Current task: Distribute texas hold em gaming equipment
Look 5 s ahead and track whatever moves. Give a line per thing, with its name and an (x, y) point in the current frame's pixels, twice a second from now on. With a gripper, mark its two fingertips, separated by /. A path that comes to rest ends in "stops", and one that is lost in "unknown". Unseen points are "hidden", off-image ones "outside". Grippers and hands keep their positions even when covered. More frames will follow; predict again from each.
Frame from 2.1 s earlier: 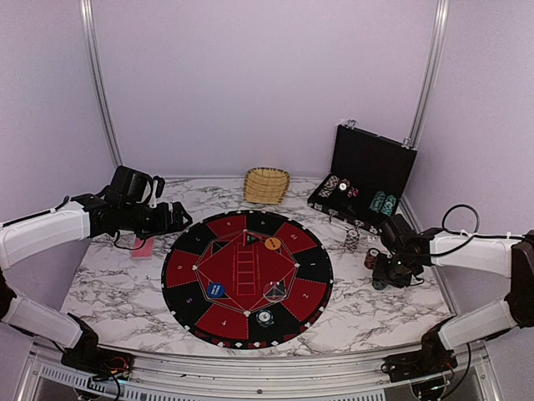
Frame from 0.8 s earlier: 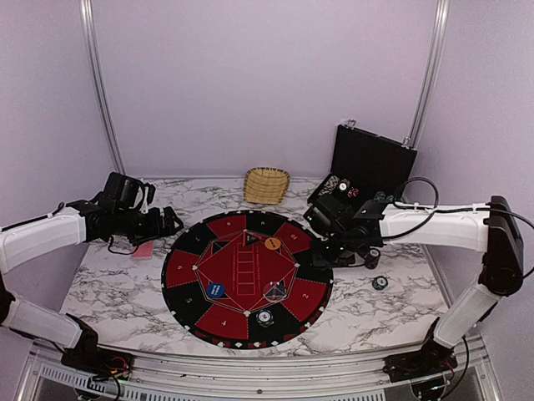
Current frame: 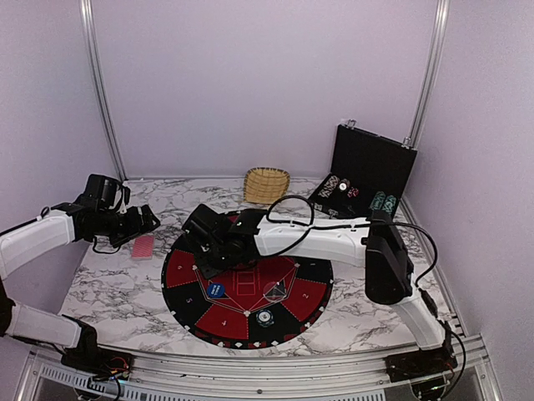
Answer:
left gripper: (160, 223)/(137, 237) (160, 224)/(137, 238) (161, 225)/(137, 239) (161, 225)/(138, 239) (162, 225)/(139, 239) (167, 227)/(143, 240) (183, 226)/(160, 238) (192, 224)/(170, 234) stops
right gripper: (206, 277)/(206, 267) (196, 289)/(197, 277) (188, 298)/(190, 286) (188, 300)/(190, 283) (185, 300)/(188, 280) (199, 279)/(198, 260) (273, 268)/(273, 251) (341, 278)/(345, 261) (372, 285)/(378, 268) (375, 286)/(380, 272) (377, 288)/(381, 276)

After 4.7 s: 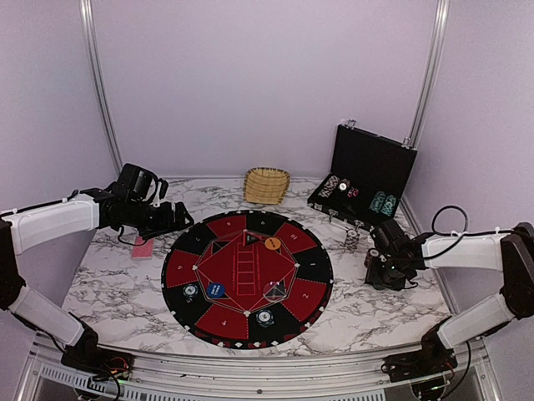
right gripper: (375, 287)/(380, 273) (377, 288)/(381, 277) (375, 288)/(380, 278) (373, 289)/(377, 279) (371, 291)/(375, 281) (369, 292)/(372, 282) (368, 291)/(371, 281) (363, 290)/(366, 280) (351, 285)/(354, 275) (325, 265)/(328, 256) (301, 247)/(305, 239)

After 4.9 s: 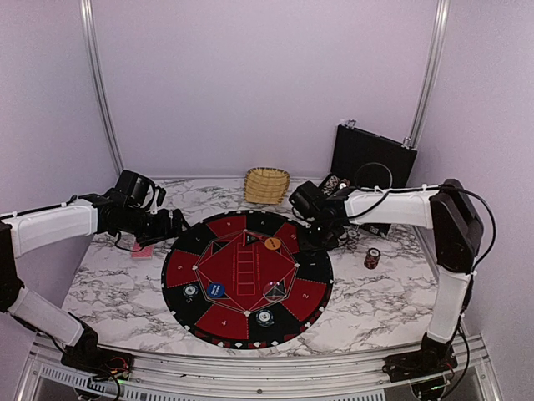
right gripper: (305, 251)/(309, 242) (289, 236)/(295, 229) (273, 220)/(282, 215) (267, 220)/(277, 215) (264, 225)/(280, 217) (264, 213)/(283, 205) (299, 214)/(314, 204) (343, 235)/(358, 225) (345, 237)/(360, 229) stops

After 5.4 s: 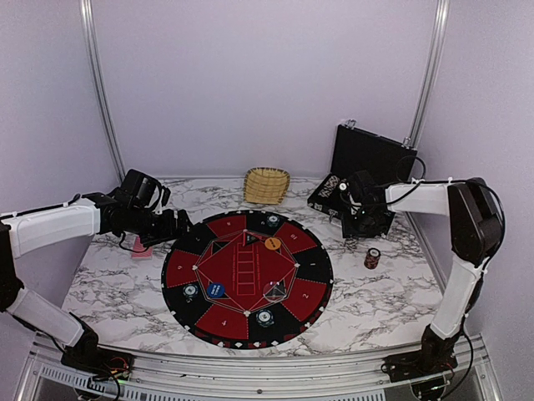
right gripper: (346, 238)/(359, 232) (347, 238)/(358, 232) (347, 237)/(358, 232) (348, 236)/(359, 230) (349, 234)/(360, 228) (346, 233)/(357, 227) (333, 239)/(342, 232) (313, 276)/(318, 267) (296, 308)/(298, 298) (288, 318)/(289, 307) (284, 321)/(286, 309)

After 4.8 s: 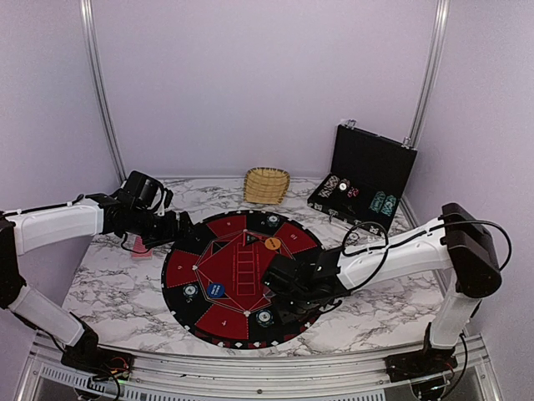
right gripper: (285, 321)/(286, 309) (284, 322)/(286, 308) (293, 299)/(295, 284) (301, 276)/(304, 260) (315, 255)/(321, 240) (338, 239)/(350, 228) (345, 234)/(361, 225) (345, 240)/(360, 232) (346, 242)/(358, 235) (347, 241)/(357, 235) (346, 237)/(357, 231)

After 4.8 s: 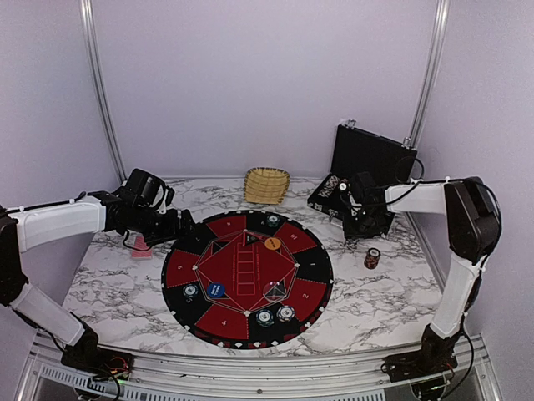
left gripper: (197, 226)/(175, 239) (195, 226)/(174, 238) (186, 229)/(164, 241) (181, 231)/(159, 242) stops
right gripper: (347, 239)/(358, 233) (344, 234)/(355, 228) (298, 243)/(305, 235) (247, 278)/(249, 268) (211, 310)/(212, 299) (200, 314)/(201, 303) (198, 315)/(200, 304) (197, 316)/(199, 304) (196, 317)/(199, 303) stops

